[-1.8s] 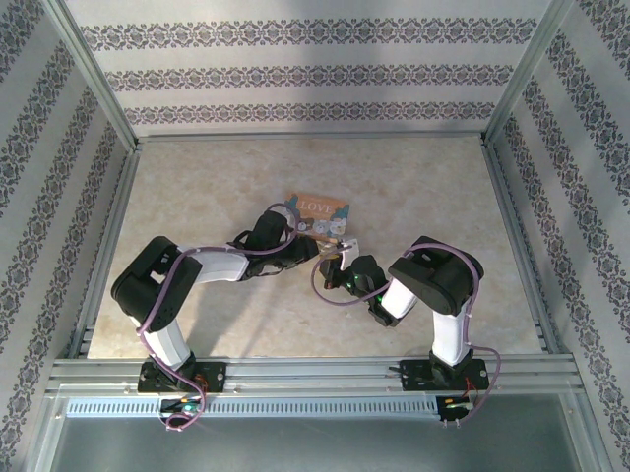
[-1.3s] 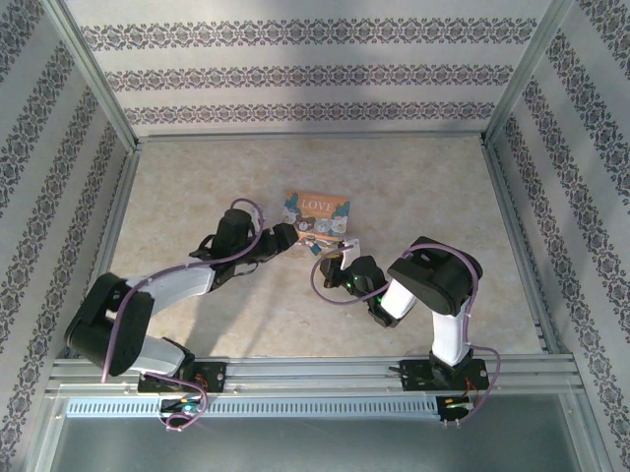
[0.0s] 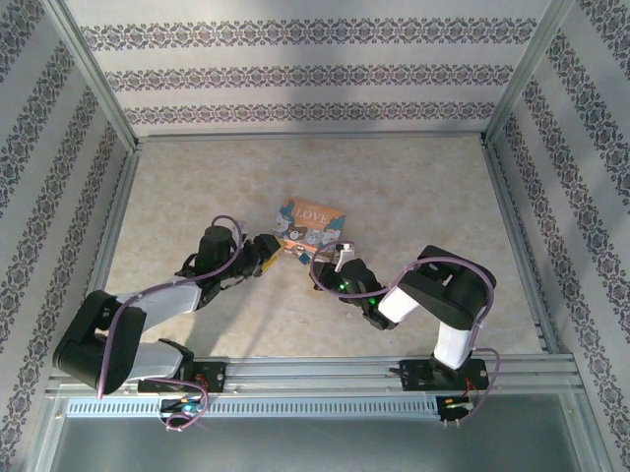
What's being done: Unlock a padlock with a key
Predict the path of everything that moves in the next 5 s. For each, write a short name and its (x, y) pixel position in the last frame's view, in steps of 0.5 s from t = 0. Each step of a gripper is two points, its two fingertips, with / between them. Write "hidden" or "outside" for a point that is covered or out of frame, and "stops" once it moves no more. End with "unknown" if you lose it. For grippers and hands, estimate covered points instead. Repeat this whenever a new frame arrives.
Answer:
robot's left gripper: (277, 255)/(284, 244) (289, 260)/(294, 250) (298, 264)/(302, 255) (305, 259)/(307, 253) (306, 257)/(308, 252) stops
robot's right gripper: (310, 263)/(310, 263) (310, 263)/(311, 263) (310, 263)/(311, 263) (311, 263)/(311, 263) (310, 263)/(310, 263) (308, 260)/(310, 262) (318, 256)/(323, 260) (331, 245)/(346, 241) (332, 261)/(354, 237) (321, 279)/(329, 249) (315, 284)/(316, 262)

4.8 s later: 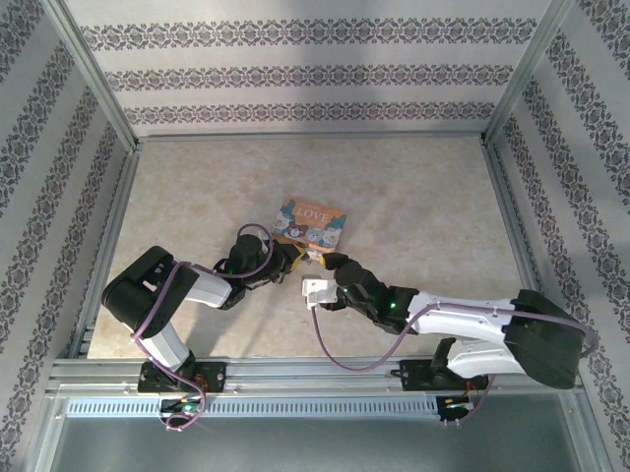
robot's left gripper: (304, 253)/(305, 252) (305, 252)/(306, 251) (305, 252)/(306, 251) (305, 252)/(306, 251) (303, 251)/(303, 250) (304, 249)/(304, 248) (304, 248)/(304, 247) (304, 249)/(304, 248) (307, 254)/(307, 253) (305, 260)/(306, 258) (302, 266)/(307, 255)
robot's right gripper: (318, 285)/(320, 259) (310, 274)/(311, 257) (310, 266)/(311, 257) (308, 265)/(309, 259) (308, 258)/(308, 257) (308, 256)/(308, 256) (307, 256)/(307, 256) (307, 257)/(307, 257) (305, 262)/(315, 248) (335, 248)/(353, 239) (338, 249)/(359, 245)

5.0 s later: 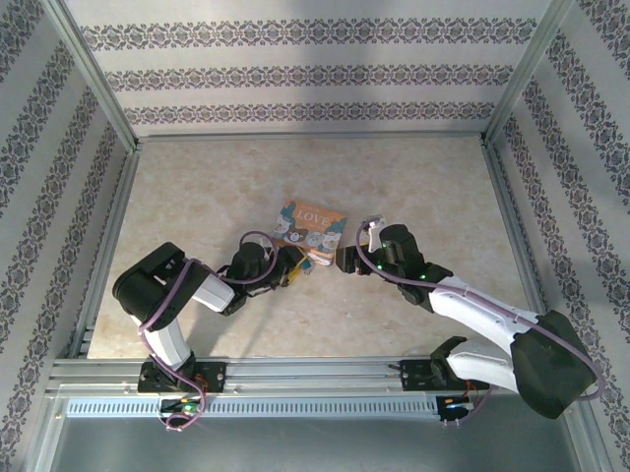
robot's left gripper: (302, 266)/(307, 255) (264, 256)/(277, 239) (266, 223)/(284, 210) (277, 227)/(295, 216) (275, 243)/(293, 231) (246, 225)/(267, 214) (234, 239)/(256, 226) stops
robot's right gripper: (338, 250)/(359, 245) (339, 239)/(365, 241) (331, 238)/(354, 246) (317, 225)/(339, 235) (311, 210)/(333, 219) (329, 230)/(349, 232) (309, 266)/(322, 266) (307, 261)/(318, 261) (304, 258)/(314, 259) stops

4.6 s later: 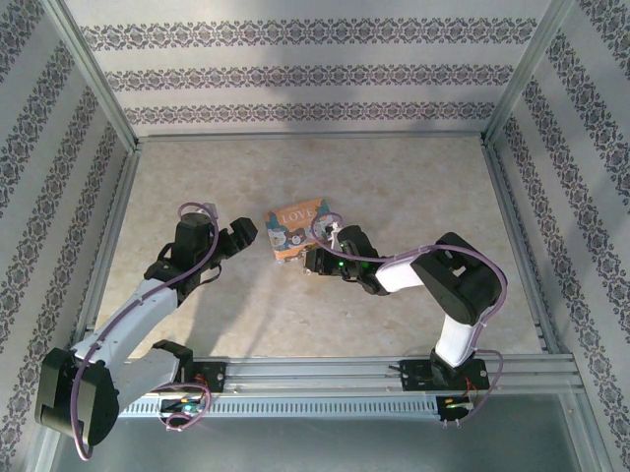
orange LOVE tin box: (300, 230) (303, 231) (306, 233) (309, 234) stops
small blue padlock with key: (309, 264) hidden hidden hidden hidden hidden (333, 262) stops
robot's left gripper: (231, 239)/(253, 225) (230, 239)/(252, 226) (227, 241)/(249, 228) (226, 245)/(249, 231) (225, 246)/(249, 232) (225, 247)/(248, 233) (233, 247)/(256, 234) (253, 253)/(273, 240) (259, 251)/(278, 237) stops
robot's right gripper: (304, 258)/(310, 258) (305, 259)/(309, 260) (315, 260)/(317, 260) (329, 260)/(330, 260) (332, 259)/(333, 259) (328, 254)/(343, 256) (344, 251)/(365, 253) (339, 263)/(352, 265) (331, 262)/(342, 264) (328, 258)/(337, 259) (329, 258)/(337, 259)

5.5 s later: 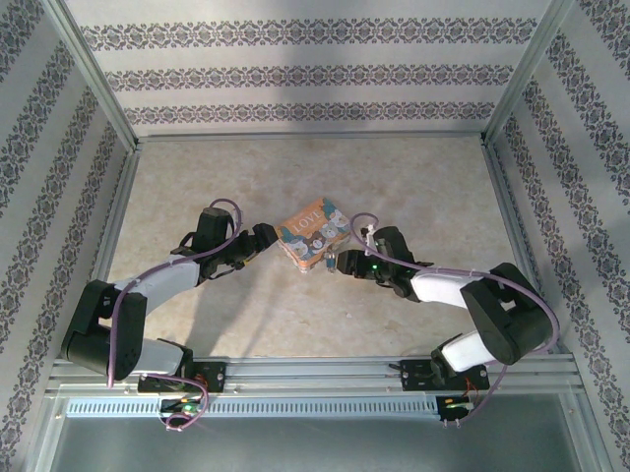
robot's left gripper: (260, 250)/(278, 236) (259, 250)/(278, 235) (259, 250)/(278, 235) (259, 250)/(278, 235) (259, 250)/(278, 235) (260, 250)/(279, 235) (259, 252)/(280, 240) (290, 235)/(313, 229) (312, 239)/(335, 234) (310, 239)/(333, 234) (300, 240)/(323, 234)
robot's right gripper: (337, 259)/(348, 261) (332, 258)/(340, 260) (327, 254)/(333, 256) (324, 254)/(328, 255) (321, 254)/(321, 254) (327, 253)/(328, 253) (334, 250)/(334, 250) (336, 250)/(336, 251) stops

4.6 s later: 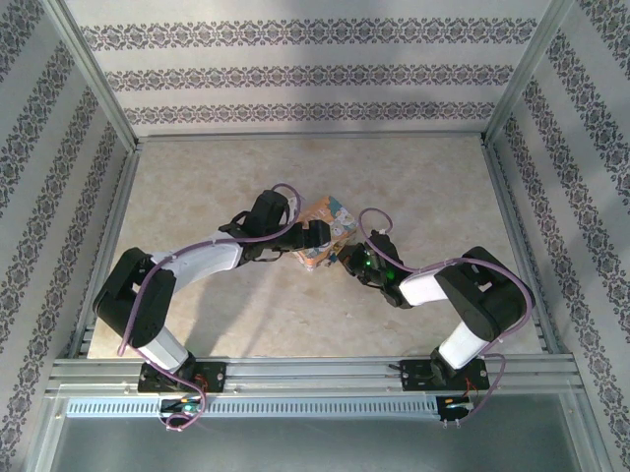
orange LOVE tin box: (320, 232) (320, 230) (323, 231) (331, 233) (331, 233) (331, 233) (329, 233) (323, 232) (311, 234) (302, 236) (302, 236)
small blue padlock with key: (333, 258) (334, 255) (337, 255) (343, 258) (343, 258) (343, 257) (346, 256) (351, 254) (352, 268) (349, 284) (335, 303)
robot's left gripper: (308, 240)/(331, 235) (299, 239)/(322, 233) (298, 238)/(320, 232) (285, 248)/(309, 240) (305, 235)/(327, 229) (333, 247)/(357, 243) (327, 249)/(351, 246) (312, 243)/(336, 239) (288, 233)/(311, 226) (267, 226)/(292, 217) (251, 228)/(276, 218)
robot's right gripper: (339, 251)/(339, 251) (342, 248)/(342, 248) (345, 248)/(345, 248) (350, 250)/(350, 251) (350, 251)/(350, 251) (349, 251)/(349, 251) (352, 248)/(353, 248) (359, 245)/(359, 245) (368, 239)/(368, 239) (352, 277)/(352, 277) (333, 295)/(333, 295)

